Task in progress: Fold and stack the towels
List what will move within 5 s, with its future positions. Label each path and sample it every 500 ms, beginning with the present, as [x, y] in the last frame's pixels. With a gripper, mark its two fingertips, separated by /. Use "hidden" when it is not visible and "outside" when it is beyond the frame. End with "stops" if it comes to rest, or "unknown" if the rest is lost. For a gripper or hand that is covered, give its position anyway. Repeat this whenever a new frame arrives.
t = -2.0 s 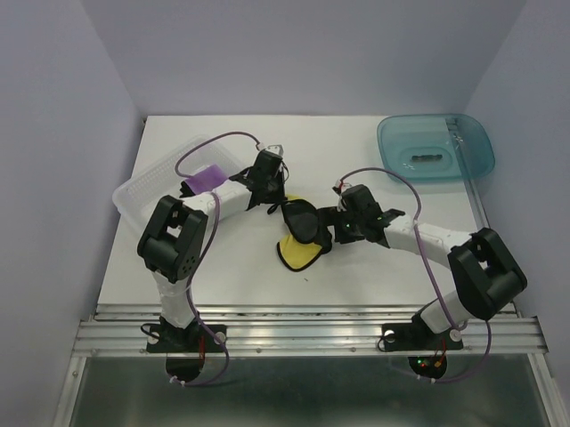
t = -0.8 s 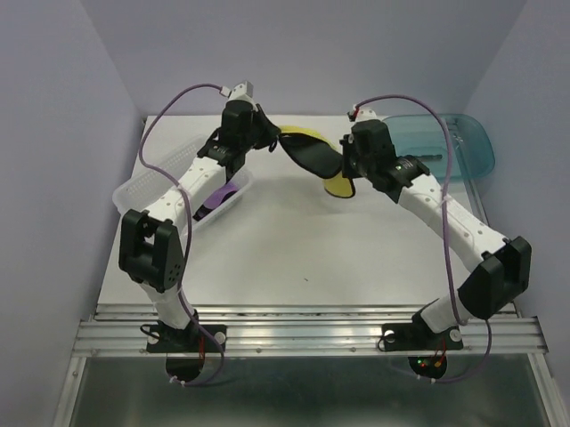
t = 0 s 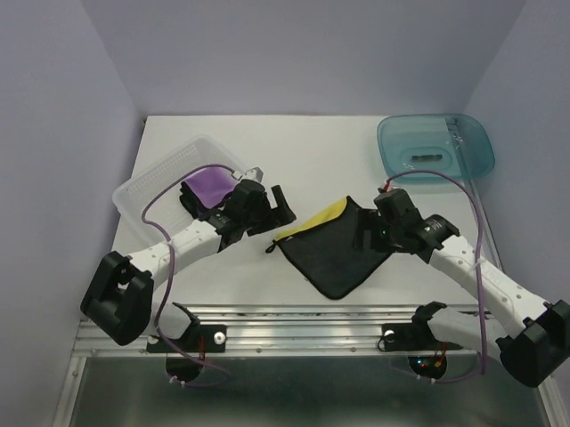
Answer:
yellow and black towel: [336, 247] [336, 247] [336, 247] [336, 247] [335, 247] [332, 245] [331, 245] [331, 245] [334, 237] [339, 225] [348, 218]
robot's left gripper: [270, 225]/[295, 217] [331, 193]/[356, 202] [333, 198]/[352, 208] [344, 198]/[344, 198] [330, 204]/[330, 204] [323, 196]/[323, 196] [324, 196]/[324, 196] [324, 198]/[324, 198] [324, 196]/[324, 196] [314, 174]/[314, 174] [301, 189]/[301, 189]
robot's right gripper: [354, 243]/[385, 245] [388, 219]/[415, 235] [393, 217]/[419, 234] [391, 220]/[416, 236] [388, 227]/[414, 242] [386, 237]/[403, 245] [386, 241]/[395, 245] [387, 237]/[396, 240] [389, 236]/[389, 236] [389, 182]/[389, 182] [409, 182]/[409, 182]

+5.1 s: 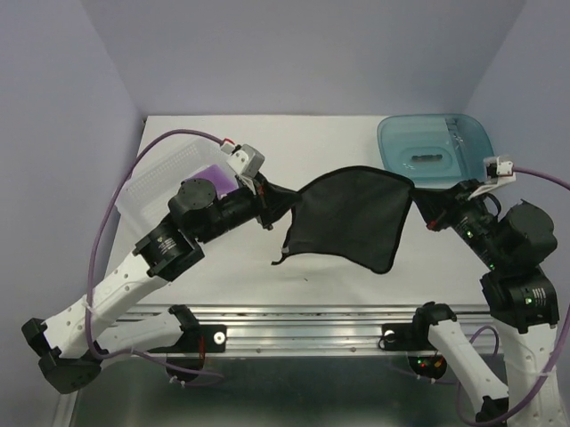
yellow and black towel: [350, 216] [331, 228] [328, 216] [327, 228] [325, 233] [323, 229] [324, 235] stops
robot's left gripper: [301, 194]/[301, 194] [289, 183]/[289, 183] [295, 169]/[295, 169] [289, 197]/[289, 197] [287, 207]/[287, 207] [291, 186]/[291, 186] [283, 213]/[283, 213] [283, 212]/[283, 212] [282, 219]/[282, 219] [269, 222]/[290, 226] [261, 224]/[287, 225]
robot's right gripper: [409, 186]/[409, 186] [385, 194]/[385, 194] [381, 186]/[381, 186] [380, 204]/[380, 204] [375, 226]/[375, 226] [375, 225]/[375, 225] [373, 228]/[373, 228] [374, 225]/[374, 225] [372, 233]/[372, 233] [361, 244]/[375, 249] [360, 242]/[383, 251]

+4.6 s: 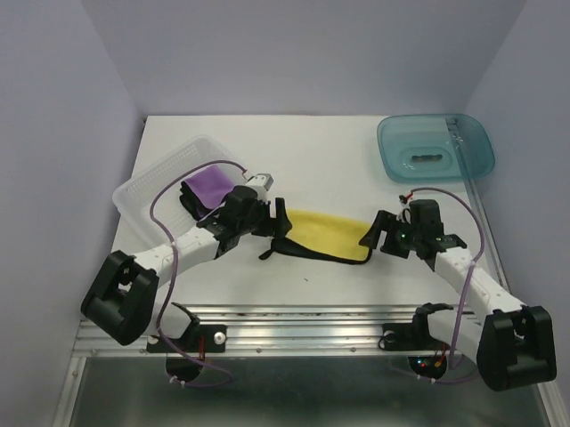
yellow and black towel: [323, 236] [323, 236] [323, 236] [323, 236] [326, 237] [322, 237] [316, 238] [312, 238] stops
robot's left gripper: [267, 222]/[291, 225] [264, 226]/[287, 227] [277, 229]/[278, 229] [279, 230]/[279, 230] [282, 234]/[282, 234] [287, 236]/[287, 236] [288, 236]/[288, 236] [290, 236]/[290, 236] [290, 237]/[290, 237] [288, 237]/[290, 237] [277, 236]/[290, 234]
robot's right gripper: [358, 242]/[378, 249] [361, 244]/[384, 253] [361, 243]/[374, 248] [364, 245]/[369, 247] [369, 237]/[369, 237] [354, 233]/[354, 233] [322, 236]/[322, 236] [300, 234]/[300, 234] [290, 230]/[290, 230] [285, 227]/[291, 229] [285, 205]/[306, 208]

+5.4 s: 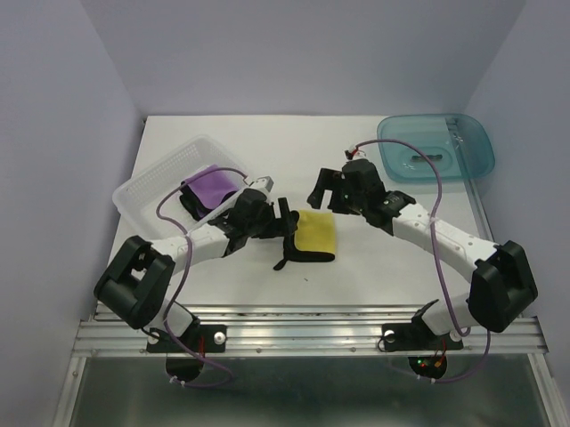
yellow and black towel: [310, 237] [310, 237] [309, 237] [302, 230] [292, 220] [277, 207] [254, 190] [235, 177] [233, 179] [225, 175] [220, 176]
robot's left gripper: [273, 228]/[297, 226] [282, 217]/[307, 219] [284, 220]/[297, 220] [292, 222]/[295, 223] [288, 213]/[288, 213] [272, 187]/[272, 187] [253, 170]/[253, 170] [221, 159]/[221, 159] [214, 163]/[214, 163] [202, 162]/[202, 162] [198, 170]/[198, 170]
robot's right gripper: [309, 197]/[336, 202] [325, 200]/[353, 205] [329, 202]/[357, 208] [329, 204]/[357, 210] [335, 209]/[363, 215] [341, 209]/[369, 214] [341, 210]/[370, 215] [341, 210]/[370, 215] [338, 212]/[367, 217] stops

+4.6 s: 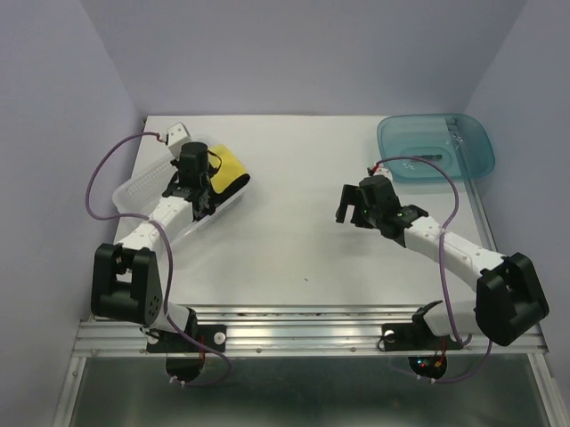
yellow and black towel: [222, 174] [219, 176] [216, 178] [214, 180] stops
robot's left gripper: [200, 163]/[200, 163] [197, 172]/[197, 172] [195, 172]/[195, 172] [192, 170]/[192, 170] [189, 178]/[193, 175] [179, 168]/[202, 155] [195, 172]/[221, 167] [196, 177]/[222, 173] [218, 166]/[221, 166] [228, 178]/[228, 178] [223, 175]/[223, 175]

